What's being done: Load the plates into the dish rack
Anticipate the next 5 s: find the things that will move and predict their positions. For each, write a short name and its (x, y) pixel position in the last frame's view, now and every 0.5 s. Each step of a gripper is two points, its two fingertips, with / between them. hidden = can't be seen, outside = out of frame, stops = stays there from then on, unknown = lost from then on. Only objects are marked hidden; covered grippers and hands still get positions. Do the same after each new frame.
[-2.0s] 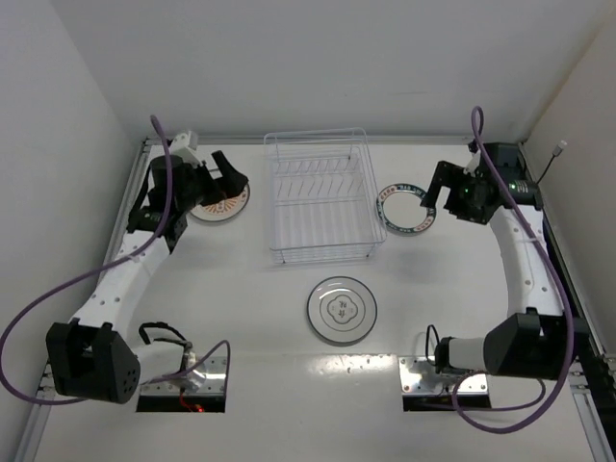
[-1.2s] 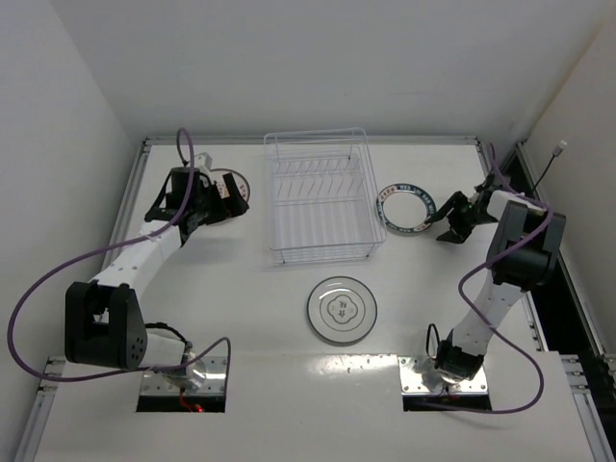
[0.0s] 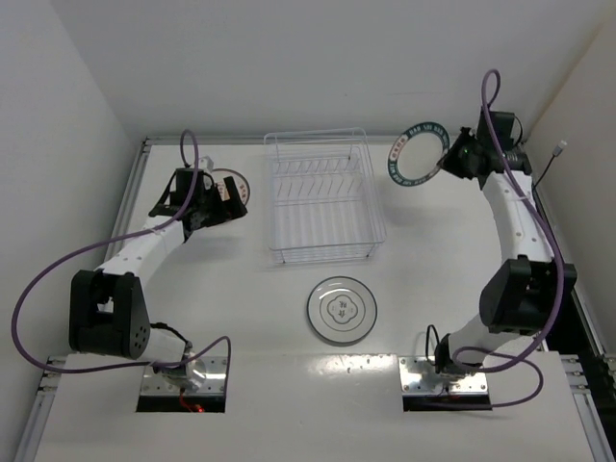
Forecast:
green-rimmed plate: (419, 154) (387, 140) (368, 156) (358, 164) stops
white plate with dark line pattern: (342, 310) (342, 310) (342, 310) (342, 310) (342, 310) (342, 310) (341, 309) (334, 301) (355, 258) (390, 180) (356, 157)
right gripper: (438, 163)/(441, 167) (398, 145)/(402, 148) (371, 156)/(376, 158) (354, 169)/(359, 170) (371, 217)/(389, 219) (376, 314)/(396, 328) (368, 308)/(383, 322) (360, 307)/(365, 311) (379, 263)/(384, 267) (411, 197)/(416, 200) (350, 154)/(355, 156)

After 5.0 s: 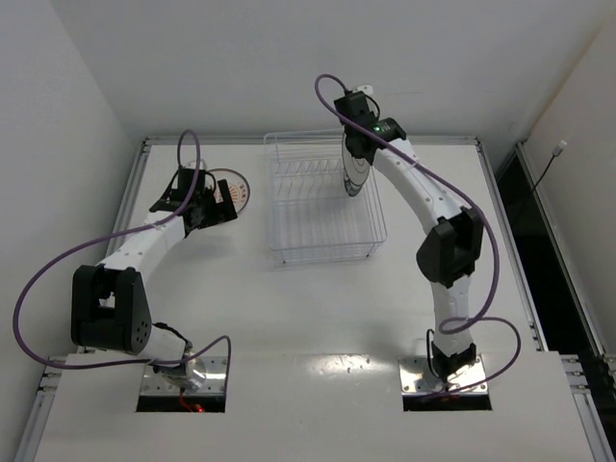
orange sunburst plate: (218, 194) (218, 194) (218, 194) (218, 194) (218, 194) (219, 193) (219, 187) (236, 149) (286, 171) (300, 180) (302, 180)
left gripper: (222, 179)/(207, 188) (222, 178)/(207, 187) (221, 179)/(205, 187) (210, 186)/(198, 201) (207, 202)/(198, 228) (204, 212)/(201, 215) (203, 204)/(200, 207) (217, 170)/(214, 174) (262, 185)/(260, 188) (274, 190)/(272, 193) (275, 190)/(272, 193)
right gripper: (350, 154)/(355, 156) (341, 156)/(346, 158) (334, 169)/(348, 168) (353, 184)/(370, 184) (384, 219)/(403, 220) (389, 228)/(408, 229) (378, 230)/(398, 230) (340, 194)/(361, 205) (337, 179)/(354, 185) (344, 158)/(363, 174) (332, 177)/(343, 186)

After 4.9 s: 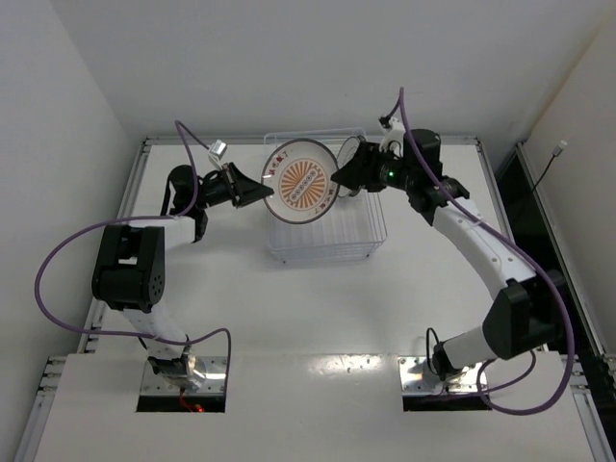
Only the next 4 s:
orange sunburst plate: (300, 181) (312, 174) (339, 144) (343, 153) (349, 153) (344, 157) (335, 163) stops
left gripper: (274, 191)/(272, 193) (276, 185)/(272, 193) (242, 154)/(229, 166) (219, 148)/(203, 160) stops
right gripper: (331, 177)/(343, 187) (340, 174)/(347, 180) (363, 153)/(367, 157) (348, 157)/(353, 159) (345, 154)/(350, 156) (339, 156)/(344, 158) (331, 168)/(337, 169) (345, 189)/(364, 187) (380, 235)/(408, 234)

